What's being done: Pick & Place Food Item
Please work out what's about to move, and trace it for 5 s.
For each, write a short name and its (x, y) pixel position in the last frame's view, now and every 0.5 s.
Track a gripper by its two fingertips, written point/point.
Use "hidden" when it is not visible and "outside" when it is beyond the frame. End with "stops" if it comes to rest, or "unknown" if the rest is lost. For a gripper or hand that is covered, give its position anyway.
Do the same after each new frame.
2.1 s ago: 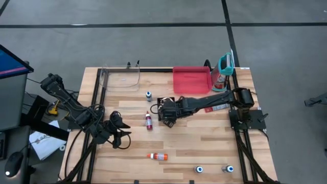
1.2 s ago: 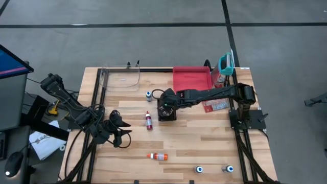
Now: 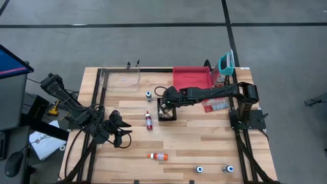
dark red bottle: (149, 121) (149, 121) (149, 121) (149, 121) (149, 121) (147, 119) (138, 105) (124, 74) (127, 75) (124, 75) (123, 75)
robot's left gripper: (132, 126)/(132, 131) (132, 127)/(132, 131) (131, 123)/(133, 127) (145, 112)/(149, 114) (145, 116)/(152, 117) (146, 113)/(148, 113) (133, 95)/(136, 95) (121, 66)/(124, 66) (126, 65)/(129, 65) (120, 68)/(123, 66) (119, 66)/(122, 65)
robot's right gripper: (166, 103)/(170, 100) (167, 105)/(170, 103) (178, 110)/(182, 107) (192, 118)/(197, 116) (197, 123)/(202, 121) (198, 122)/(202, 120) (197, 120)/(202, 119) (197, 116)/(201, 114) (197, 113)/(202, 111) stops

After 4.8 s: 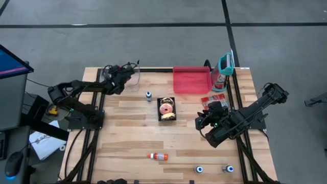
blue bottle with white cap: (149, 96) (149, 96) (149, 96) (149, 96) (149, 96) (149, 96) (149, 95) (137, 88) (127, 79) hidden (132, 75)
robot's left gripper: (119, 67)/(122, 66) (119, 66)/(123, 65) (125, 65)/(130, 65) (147, 89)/(149, 93) (147, 90)/(150, 97) (148, 91)/(152, 97) (149, 91)/(150, 94) (145, 86)/(147, 89) (120, 71)/(123, 72) (129, 69)/(132, 70) (132, 70)/(135, 70)

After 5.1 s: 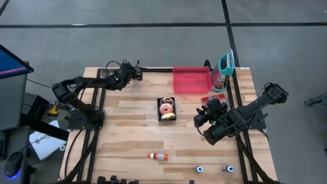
orange bottle: (158, 156) (158, 156) (158, 156) (158, 156) (159, 156) (160, 157) (162, 157) (160, 148) (142, 116) hidden hidden
robot's left gripper: (131, 69)/(134, 70) (131, 68)/(138, 69) (139, 114)/(138, 119) (142, 142)/(140, 150) (153, 150)/(151, 158) (154, 152)/(152, 160) (160, 155)/(157, 162) (160, 150)/(159, 154) (126, 108)/(127, 112) (116, 74)/(117, 78) (110, 74)/(111, 77)
robot's right gripper: (196, 109)/(201, 107) (196, 110)/(201, 108) (195, 110)/(200, 108) (194, 113)/(199, 111) (195, 116)/(199, 114) (195, 119)/(199, 116) (196, 120)/(199, 117) (196, 120)/(200, 118) (196, 116)/(200, 113) (196, 111)/(200, 108) (196, 110)/(200, 108)

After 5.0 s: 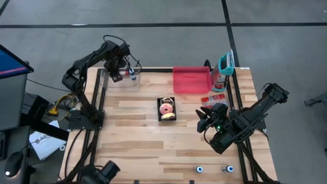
robot's left gripper: (110, 74)/(111, 77) (108, 75)/(109, 78) (109, 72)/(113, 77) (117, 68)/(121, 71) (129, 90)/(129, 95) (136, 104)/(136, 109) (137, 104)/(137, 110) (137, 103)/(137, 109) (138, 103)/(137, 109) (138, 103)/(137, 108) (132, 106)/(132, 111)
robot's right gripper: (196, 110)/(200, 108) (197, 111)/(201, 108) (197, 111)/(201, 109) (197, 111)/(201, 108) (200, 140)/(203, 137) (198, 174)/(203, 170) (197, 171)/(204, 167) (196, 172)/(203, 169) (197, 170)/(202, 168) (198, 168)/(201, 166) (183, 137)/(186, 134)

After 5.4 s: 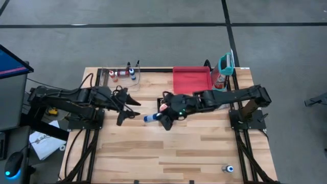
blue bottle with white cap: (152, 118) (153, 117) (154, 115) (154, 114) hidden hidden hidden hidden (125, 84) (122, 85) hidden
robot's left gripper: (141, 105)/(140, 114) (153, 114)/(149, 124) (155, 115)/(153, 122) (153, 118)/(152, 121) (128, 77)/(131, 78) (128, 77)/(130, 76) (127, 77)/(131, 76) (126, 70)/(130, 69) (122, 73)/(127, 73) (125, 71)/(130, 72) (135, 81)/(137, 85)
robot's right gripper: (157, 118)/(159, 115) (156, 118)/(158, 115) (155, 115)/(156, 113) (150, 114)/(152, 110) (164, 116)/(169, 110) (178, 118)/(185, 113) (191, 124)/(198, 119) (200, 136)/(209, 132) (208, 142)/(216, 139) (215, 151)/(224, 149) (229, 167)/(236, 164)

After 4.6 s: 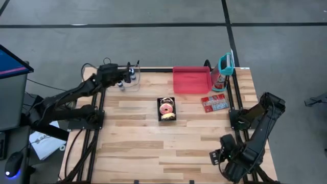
gray bottle with blue tip: hidden hidden hidden hidden hidden hidden (197, 136) (167, 119) (159, 111) (156, 112) (156, 112)
robot's left gripper: (127, 72)/(132, 72) (137, 83)/(138, 86) (142, 84)/(143, 88) (142, 84)/(143, 88) (142, 84)/(143, 87) (142, 86)/(143, 89) (143, 95)/(144, 99) (146, 106)/(146, 115) (159, 107)/(157, 119) (161, 108)/(160, 117) (161, 109)/(161, 114)
robot's right gripper: (217, 154)/(225, 152) (229, 168)/(236, 165) (228, 173)/(235, 170) (228, 171)/(235, 168) (230, 172)/(234, 169) (225, 169)/(229, 167) (199, 140)/(202, 139) (173, 120)/(174, 118) (165, 111)/(166, 110) (163, 112)/(164, 111) (161, 112)/(163, 110)

